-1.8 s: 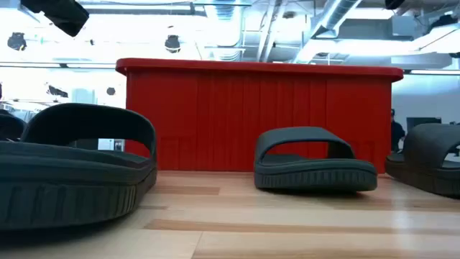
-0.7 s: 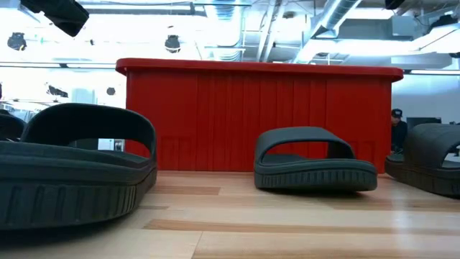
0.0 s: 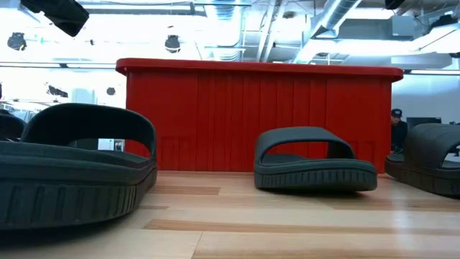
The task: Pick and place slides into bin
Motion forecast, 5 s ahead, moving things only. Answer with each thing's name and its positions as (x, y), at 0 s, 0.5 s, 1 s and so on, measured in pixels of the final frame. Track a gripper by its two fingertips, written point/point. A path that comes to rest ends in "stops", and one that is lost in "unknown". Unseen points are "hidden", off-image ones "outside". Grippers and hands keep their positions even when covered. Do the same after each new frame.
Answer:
robot's left gripper: (86, 16)/(86, 16) (95, 15)/(95, 15) outside outside outside outside outside outside outside (7, 17)/outside outside

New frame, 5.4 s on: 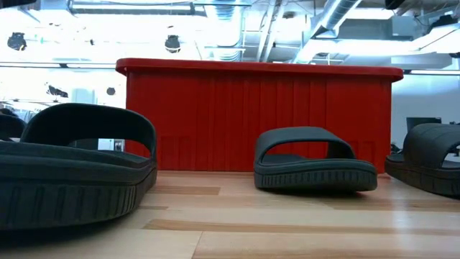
black slide sandal: (9, 153) (9, 153) (9, 153) (9, 153) (9, 153) (9, 153) (9, 153) (9, 153) (9, 152) (9, 137) (60, 65)
robot's left gripper: outside outside outside outside outside outside (1, 92)/outside (5, 101)/outside (16, 131)/outside (1, 107)/(1, 107) (1, 17)/(0, 17)

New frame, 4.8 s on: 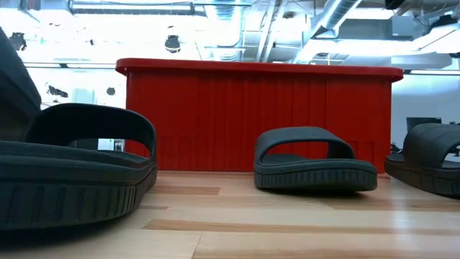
black slide sandal: (10, 97) (158, 1) hidden (198, 1) (202, 31) (204, 70) hidden hidden hidden hidden hidden
robot's left gripper: outside outside outside outside (204, 29)/(204, 29) (206, 63)/(206, 63) (200, 88)/(200, 88) (193, 87)/(193, 87) (197, 101)/(197, 101) (189, 111)/(189, 111) (188, 115)/(188, 115)

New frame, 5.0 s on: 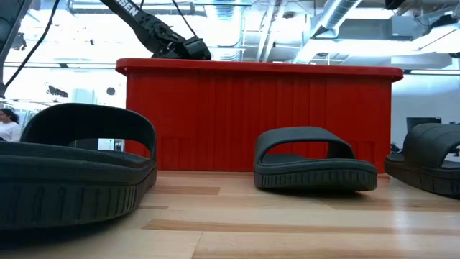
robot's left gripper: (188, 115)/(188, 115) (189, 115)/(189, 117) (190, 116)/(190, 117) (192, 118)/(192, 119) (192, 114)/(192, 119) (189, 113)/(189, 120) (200, 65)/(204, 69) outside outside outside outside

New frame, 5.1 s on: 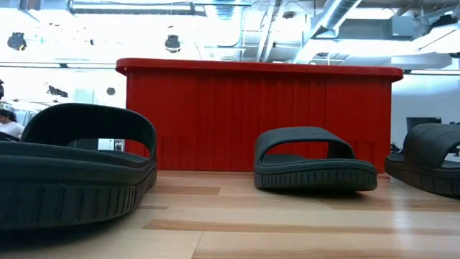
robot's right gripper: outside outside outside (360, 0)/(360, 0) (369, 54)/(364, 62) (320, 61)/(310, 82) (323, 98)/(314, 112) (325, 113)/(314, 124) (327, 133)/(316, 140) (315, 142)/(306, 149) (319, 137)/(319, 137)

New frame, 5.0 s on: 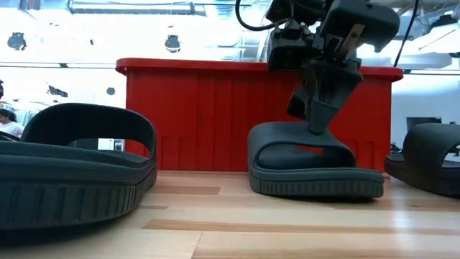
black slide sandal: (310, 163) (297, 86) (272, 2) (258, 0) (226, 35) (201, 63) hidden hidden hidden hidden hidden
robot's right gripper: (319, 137)/(319, 137) (316, 54)/(315, 55) outside outside (236, 18)/(236, 18) (207, 48)/(207, 48) (204, 78)/(204, 78) (201, 98)/(201, 98) (200, 107)/(200, 107) (197, 107)/(197, 107) (197, 108)/(196, 109)

